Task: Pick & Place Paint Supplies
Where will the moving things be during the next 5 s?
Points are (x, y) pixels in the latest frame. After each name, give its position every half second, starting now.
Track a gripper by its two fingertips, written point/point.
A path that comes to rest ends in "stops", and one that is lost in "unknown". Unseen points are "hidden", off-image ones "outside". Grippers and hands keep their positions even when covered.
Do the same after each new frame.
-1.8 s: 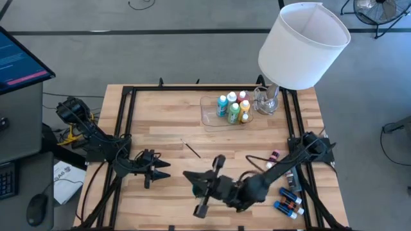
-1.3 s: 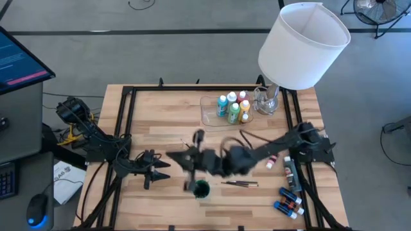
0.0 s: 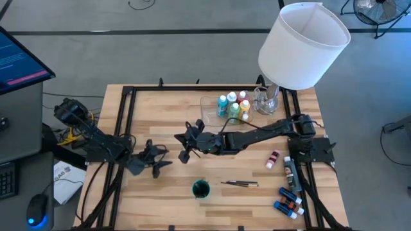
robot's left gripper: (169, 153)/(171, 160) (172, 142)/(174, 149) (170, 139)/(173, 146) (166, 141)/(169, 147) (167, 142)/(170, 148) stops
robot's right gripper: (175, 135)/(175, 135) (177, 126)/(177, 126) (176, 130)/(178, 126) (174, 134)/(178, 129) (175, 140)/(179, 135) (175, 139)/(179, 135) (176, 139)/(180, 134) (177, 141)/(181, 136) (180, 142)/(184, 138) stops

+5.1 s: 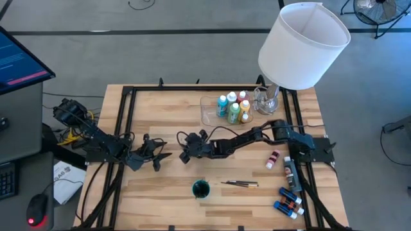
robot's left gripper: (167, 145)/(170, 151) (168, 145)/(170, 151) (168, 145)/(170, 152) (168, 145)/(171, 152) (168, 145)/(171, 152) (168, 145)/(171, 152) (168, 146)/(171, 153) (169, 150)/(171, 157) (166, 161)/(167, 168) (163, 168)/(163, 175) (161, 172)/(159, 180)
robot's right gripper: (181, 143)/(185, 139) (181, 144)/(184, 140) (179, 144)/(182, 140) (182, 143)/(183, 141) (184, 142)/(184, 142) (182, 142)/(182, 142) (174, 137)/(174, 137) (169, 135)/(169, 135) (186, 163)/(186, 163) (179, 184)/(179, 184) (181, 192)/(181, 192)

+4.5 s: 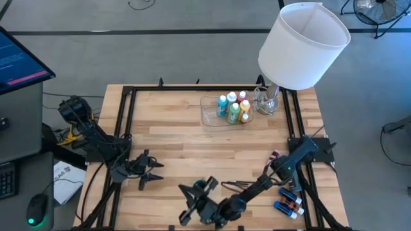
robot's right gripper: (179, 184)/(179, 184) (181, 192)/(181, 192) (180, 183)/(180, 183) (182, 186)/(182, 186) (182, 182)/(182, 182) (186, 181)/(186, 181) (186, 175)/(186, 175) (188, 175)/(188, 175) (191, 174)/(191, 174) (189, 175)/(193, 172) (184, 179)/(188, 175)

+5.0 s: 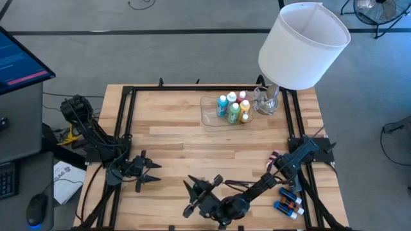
robot's left gripper: (161, 169)/(160, 177) (161, 170)/(160, 178) (160, 175)/(158, 183) (165, 169)/(164, 177) (164, 173)/(162, 181) (166, 170)/(164, 177) (167, 166)/(166, 174) (170, 159)/(170, 167) (172, 149)/(173, 156) (172, 125)/(176, 131) (176, 119)/(179, 126)
robot's right gripper: (184, 179)/(188, 175) (181, 202)/(185, 196) (195, 213)/(198, 208) (188, 188)/(189, 188) (175, 212)/(175, 212) (186, 199)/(186, 199) (215, 190)/(215, 190) (221, 158)/(221, 158) (253, 119)/(253, 119) (243, 129)/(243, 129) (234, 124)/(234, 124)

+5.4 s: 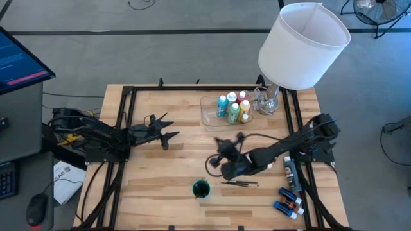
pink paint bottle: (273, 159) (273, 159) (273, 159) (273, 159) (273, 159) (273, 159) (273, 159) (273, 159) (273, 159) (273, 159) (257, 154)
large gray paint bottle: (292, 174) (292, 174) (292, 174) (292, 174) (292, 174) (292, 174) (292, 174) (292, 174) (292, 174) (292, 174) (280, 164)
bright blue paint bottle: (285, 210) (285, 210) (285, 210) hidden hidden hidden (285, 210) (285, 210) (284, 210) (277, 213) (273, 214)
robot's right gripper: (216, 136)/(216, 136) (211, 149)/(211, 149) (227, 154)/(227, 154) (244, 162)/(244, 162) (261, 171)/(261, 171) (281, 197)/(281, 197) (286, 216)/(286, 216) outside (301, 225)/(301, 225) (297, 217)/(297, 217) (288, 199)/(288, 199)

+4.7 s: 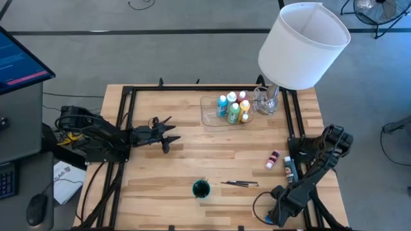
pink paint bottle: (273, 159) (246, 151) (219, 144) (202, 137) (199, 140) (199, 145) (198, 140) (198, 137) (200, 145) (199, 141) (198, 139)
large gray paint bottle: (292, 174) (273, 157) (254, 140) (247, 135) (250, 139) stops
bright blue paint bottle: (275, 214) (272, 213) (269, 213) hidden hidden hidden hidden (266, 207) (266, 208) hidden hidden
robot's right gripper: (292, 211)/(292, 211) (289, 195)/(289, 195) (288, 196)/(288, 196) (278, 227)/(278, 227) outside (268, 226)/(268, 226) (266, 218)/(266, 218) (262, 211)/(262, 211) (265, 212)/(265, 212) (273, 209)/(273, 209) (273, 203)/(273, 203)

